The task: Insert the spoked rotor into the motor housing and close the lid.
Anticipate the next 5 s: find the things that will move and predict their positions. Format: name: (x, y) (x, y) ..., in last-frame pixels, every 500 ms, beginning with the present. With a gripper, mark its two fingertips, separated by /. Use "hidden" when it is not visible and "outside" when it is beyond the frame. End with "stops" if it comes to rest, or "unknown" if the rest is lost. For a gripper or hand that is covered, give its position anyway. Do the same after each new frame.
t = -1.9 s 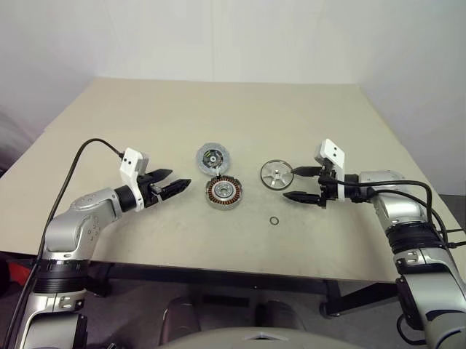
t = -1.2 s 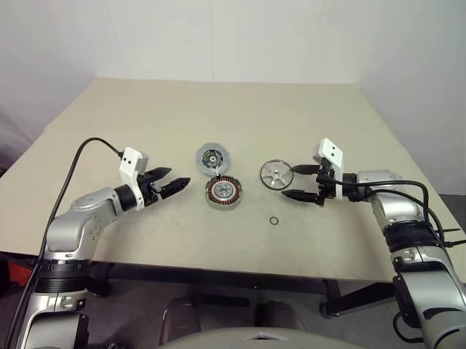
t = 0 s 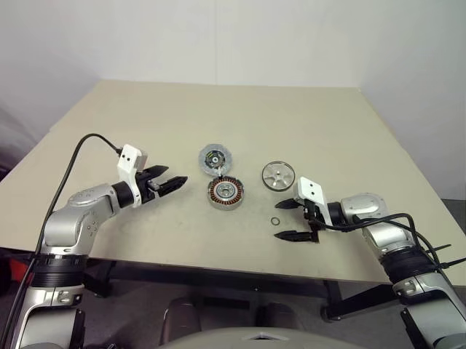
small metal ring washer: (275, 220) (276, 216) (267, 207) (233, 188) (224, 187) stops
right gripper: (275, 207)/(274, 235) (276, 212)/(276, 220) (267, 203)/(267, 212) (234, 182)/(234, 192) (224, 182)/(223, 191) (221, 186)/(219, 194) (222, 186)/(220, 194) (223, 185)/(221, 193) (224, 186)/(222, 194) (222, 182)/(221, 195) (219, 178)/(220, 192)

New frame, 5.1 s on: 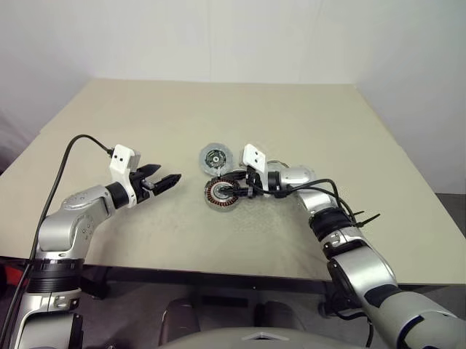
right gripper: (218, 177)/(219, 191) (217, 184)/(218, 189) (218, 181)/(218, 185) (216, 180)/(217, 183) (221, 178)/(222, 182) (292, 141)/(284, 150) (300, 160)/(294, 164) (292, 180)/(291, 178) (301, 176)/(300, 174) (298, 157)/(296, 155) (290, 174)/(288, 172)

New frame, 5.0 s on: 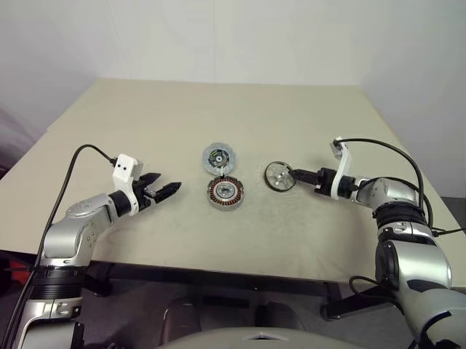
silver spoked rotor: (280, 177) (279, 174) (276, 174) (272, 173) (265, 170) (241, 163) (227, 182) (222, 184) (220, 187) stops
right gripper: (290, 174)/(288, 172) (286, 176)/(283, 173) (280, 175)/(277, 172) (277, 173)/(274, 170) (271, 170)/(268, 166) (249, 163)/(247, 159) (235, 181)/(233, 177) (230, 182)/(227, 178) (229, 183)/(227, 178) (236, 177)/(234, 172) (244, 172)/(242, 166)

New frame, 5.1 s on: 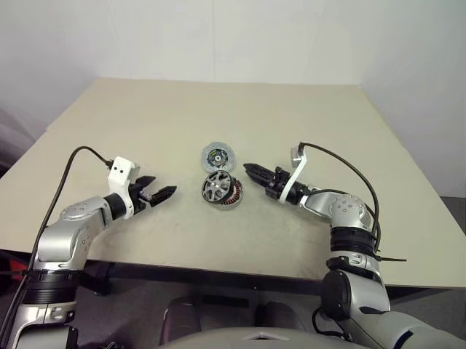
right gripper: (245, 171)/(243, 165) (245, 150)/(243, 147) (206, 167)/(204, 164) (202, 181)/(200, 178) (210, 190)/(208, 187) (211, 189)/(210, 186) (215, 187)/(214, 185) (218, 183)/(217, 183) (220, 179)/(219, 181) (226, 173)/(226, 175) (231, 171)/(231, 174)

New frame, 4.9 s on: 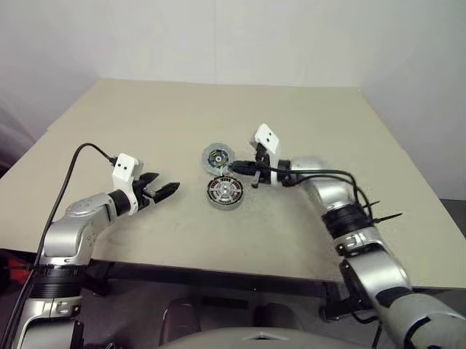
silver spoked rotor: (225, 190) (223, 190) (221, 190) (221, 190) (219, 189) (220, 187) (233, 174) (243, 176) (237, 175) (233, 174) (226, 177)
motor housing with copper coils: (225, 193) (223, 193) (221, 193) (221, 193) (219, 191) (220, 189) (232, 177) (243, 180) (236, 178) (232, 177) (226, 179)
round grey motor lid: (218, 159) (217, 159) (215, 159) (214, 159) (212, 157) (213, 152) (226, 138) (271, 170) (271, 179) (269, 182) (264, 172)
left gripper: (159, 174)/(180, 183) (166, 168)/(187, 177) (170, 168)/(190, 177) (169, 172)/(189, 180) (168, 171)/(189, 180) (169, 171)/(190, 180) (173, 172)/(194, 180) (174, 180)/(195, 188) (170, 183)/(191, 190) (163, 186)/(185, 193) (162, 186)/(184, 193)
right gripper: (229, 165)/(229, 168) (239, 193)/(242, 200) (241, 197)/(246, 209) (236, 191)/(245, 208) (228, 184)/(239, 203) (226, 180)/(236, 202) (234, 167)/(248, 190) (242, 167)/(236, 185) (232, 165)/(224, 180) (225, 164)/(219, 177) (206, 166)/(199, 174)

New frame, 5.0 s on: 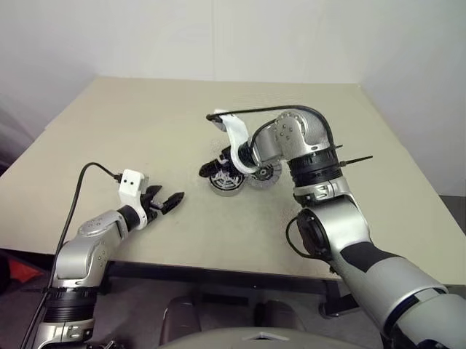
round grey motor lid: (264, 172) (269, 174) (266, 173) (259, 171) (239, 165) (228, 172) (227, 175) stops
left gripper: (162, 186)/(184, 193) (165, 174)/(186, 182) (174, 174)/(194, 183) (171, 173)/(192, 183) (166, 171)/(186, 180) (163, 171)/(183, 181) (157, 169)/(179, 178) (157, 165)/(179, 174) stops
right gripper: (206, 166)/(199, 174) (262, 133)/(248, 149) (290, 171)/(286, 177) (276, 174)/(274, 177) (243, 162)/(242, 165) (220, 169)/(219, 172) (216, 171)/(215, 174) (219, 163)/(212, 172) (226, 159)/(211, 176) stops

